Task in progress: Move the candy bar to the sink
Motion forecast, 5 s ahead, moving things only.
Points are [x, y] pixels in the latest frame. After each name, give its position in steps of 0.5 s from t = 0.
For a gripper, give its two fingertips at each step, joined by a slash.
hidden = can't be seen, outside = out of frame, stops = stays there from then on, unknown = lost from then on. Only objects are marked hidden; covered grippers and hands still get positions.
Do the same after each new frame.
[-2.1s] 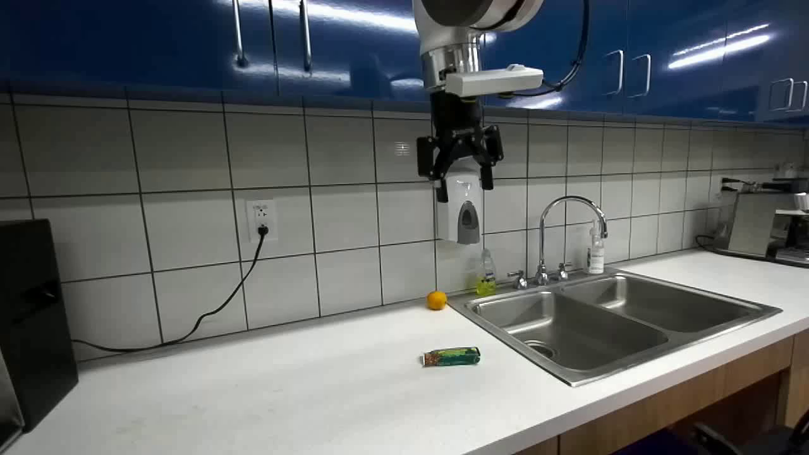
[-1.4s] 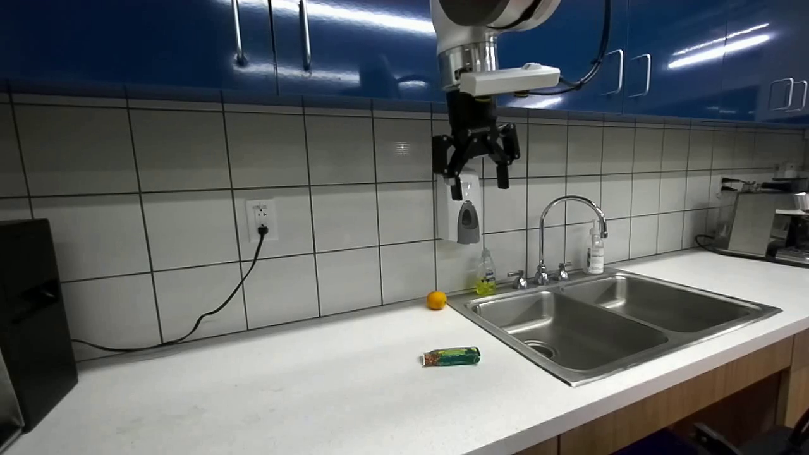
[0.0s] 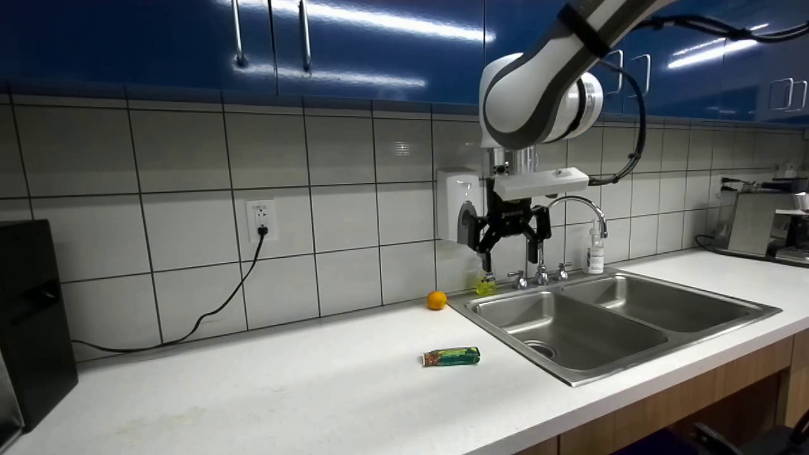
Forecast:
gripper: [530, 261]/[489, 270] [506, 301]/[470, 311] [483, 317]/[448, 326] [478, 330]/[441, 338] [485, 334]/[448, 342] [492, 334]/[455, 341] [493, 336]/[456, 344] [493, 336]/[456, 344] [493, 338]/[456, 346] [489, 337]/[456, 349] [480, 336]/[456, 353]

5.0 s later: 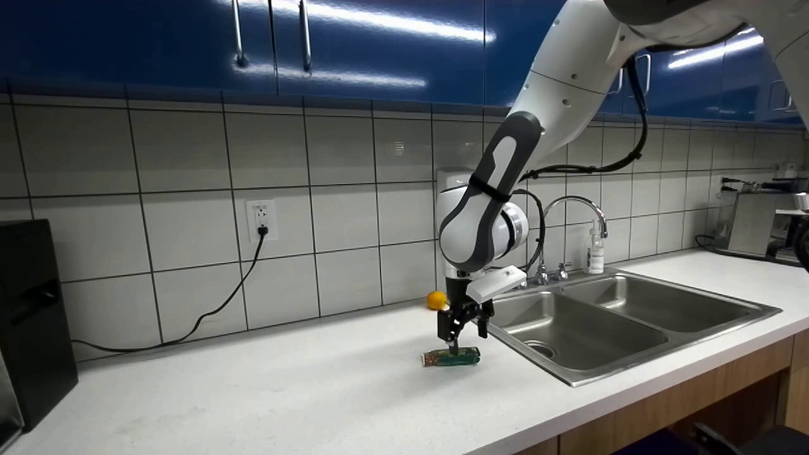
green candy bar: [450, 358] [450, 358] [450, 358] [450, 358] [450, 358] [450, 358] [450, 358] [450, 358] [450, 356] [446, 349] [441, 336]
gripper: [480, 336]/[456, 353] [475, 338]/[463, 358] [469, 339]/[466, 360] [464, 340]/[468, 360] [460, 341]/[467, 359] [457, 343]/[465, 361] [454, 345]/[462, 362] [455, 354]/[459, 363] [455, 354]/[459, 362] [451, 348]/[454, 354] [445, 334]/[449, 341]

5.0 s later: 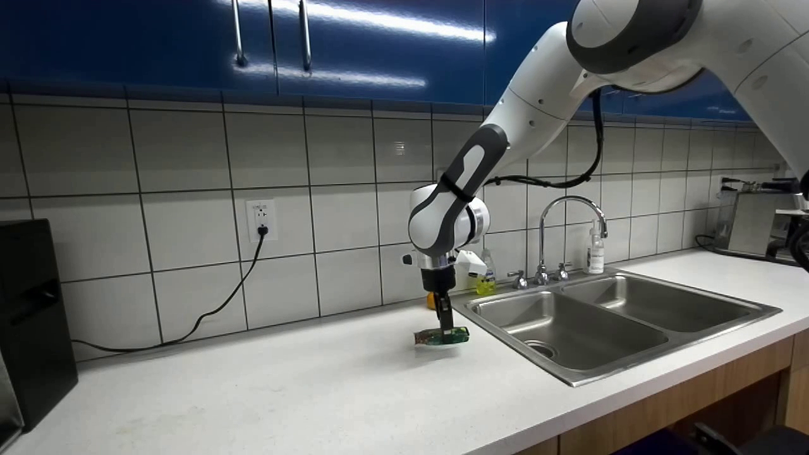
green candy bar: [441, 336] [439, 327] [443, 320] [453, 314] [474, 311] [501, 307] [532, 302] [558, 298] [571, 300] [570, 316] [564, 340]
gripper: [445, 334]/[449, 341] [445, 327]/[443, 334] [450, 318]/[442, 324] [459, 315]/[447, 320] [477, 314]/[463, 317] [509, 310]/[493, 311] [541, 306]/[525, 307] [571, 302]/[555, 302] [582, 304]/[566, 305] [580, 320]/[565, 321] [574, 344]/[560, 345]

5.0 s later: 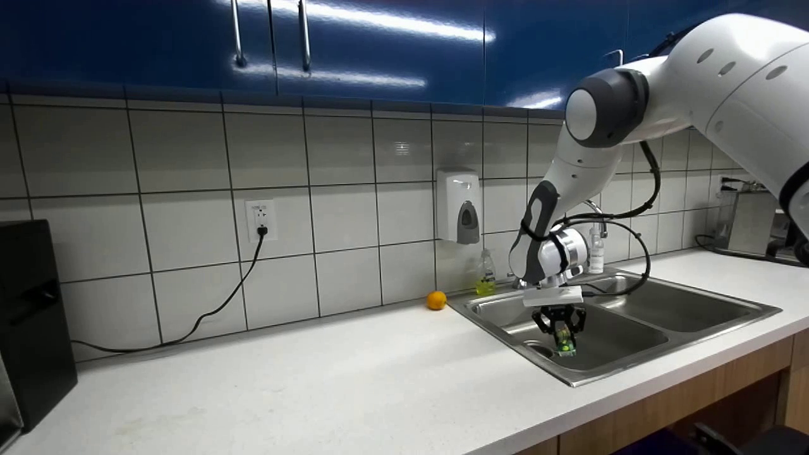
green candy bar: [564, 340] [560, 352] [557, 354] [555, 354] [560, 358] stops
gripper: [574, 344]/[560, 345] [571, 361]/[557, 361] [567, 364]/[553, 365] [567, 366]/[553, 367] [572, 362]/[544, 364] [569, 349]/[537, 352] [566, 328]/[534, 330] [557, 313]/[524, 318] [534, 307]/[501, 315] [519, 316]/[486, 326] [520, 319]/[488, 332]

